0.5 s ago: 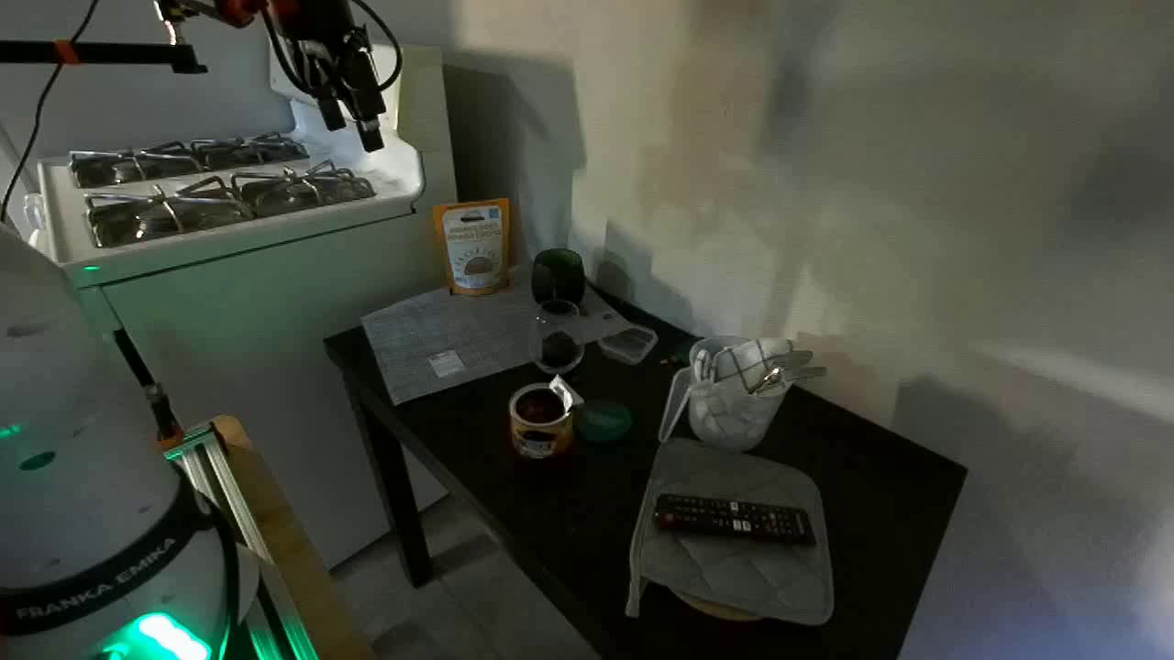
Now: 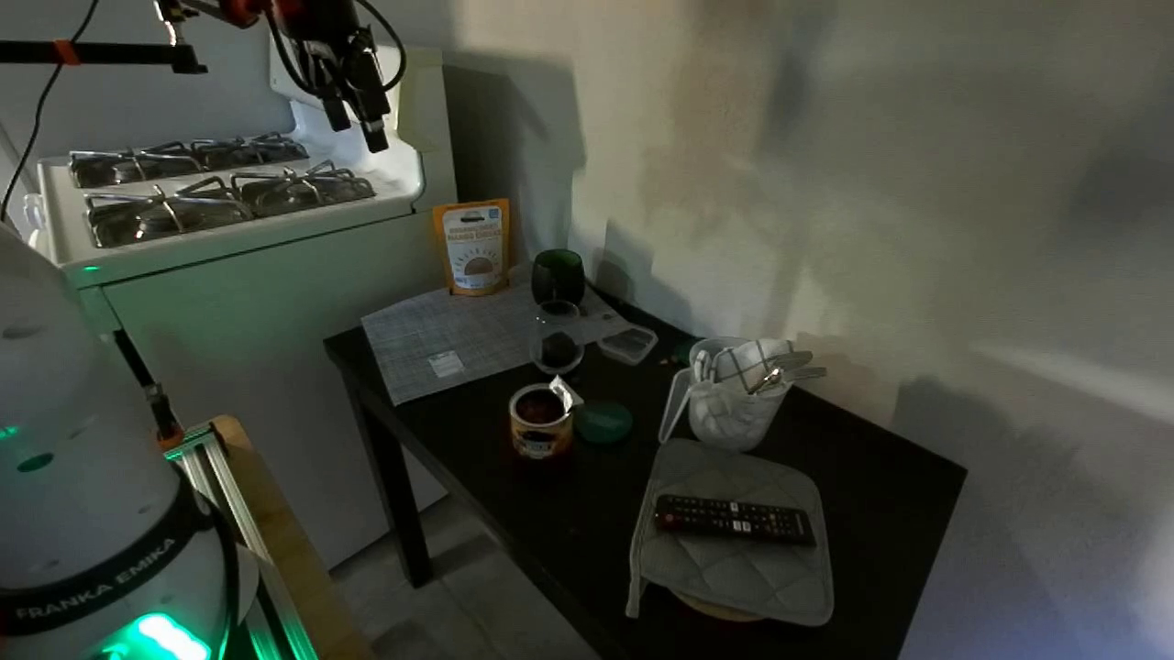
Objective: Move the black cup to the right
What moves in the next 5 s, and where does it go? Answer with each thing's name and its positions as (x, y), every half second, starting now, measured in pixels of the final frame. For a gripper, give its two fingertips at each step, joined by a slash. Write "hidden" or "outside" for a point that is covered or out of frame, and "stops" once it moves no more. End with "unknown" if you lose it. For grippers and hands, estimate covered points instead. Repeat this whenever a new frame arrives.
gripper: (384, 150)/(349, 132) (460, 174)/(406, 150) (524, 214)/(464, 185) (530, 214)/(470, 186) (582, 224)/(522, 209) (594, 234)/(541, 229) (594, 236)/(542, 231) (598, 258)/(550, 253) (578, 277)/(532, 270) (579, 292)/(535, 285) (576, 293)/(551, 290)

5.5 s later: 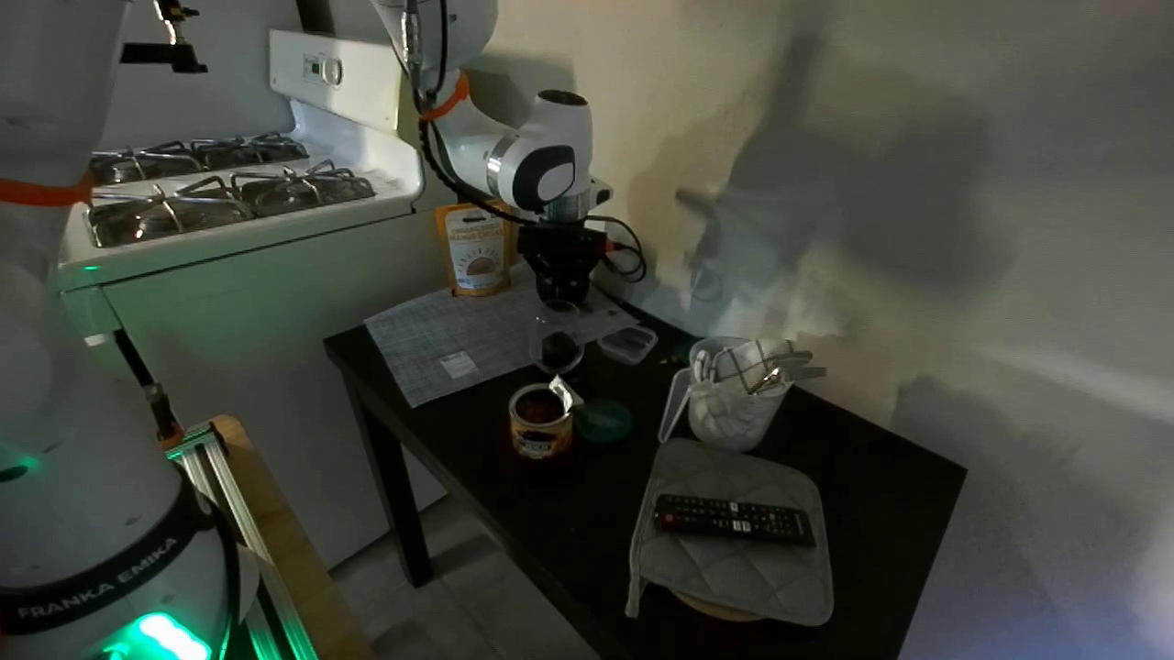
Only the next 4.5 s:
dark green-black cup: (563, 280) (556, 272) (556, 260) (588, 262) (622, 271) (611, 320) (614, 335) (633, 405) (628, 438) (635, 449)
gripper: (568, 292)/(557, 292) (560, 282)/(550, 282) (555, 273)/(543, 272) (561, 260)/(549, 259) (593, 292)/(583, 286) (570, 339)/(563, 328) (569, 352)/(563, 342) (580, 427)/(577, 414) (567, 447)/(566, 434) (583, 448)/(582, 436)

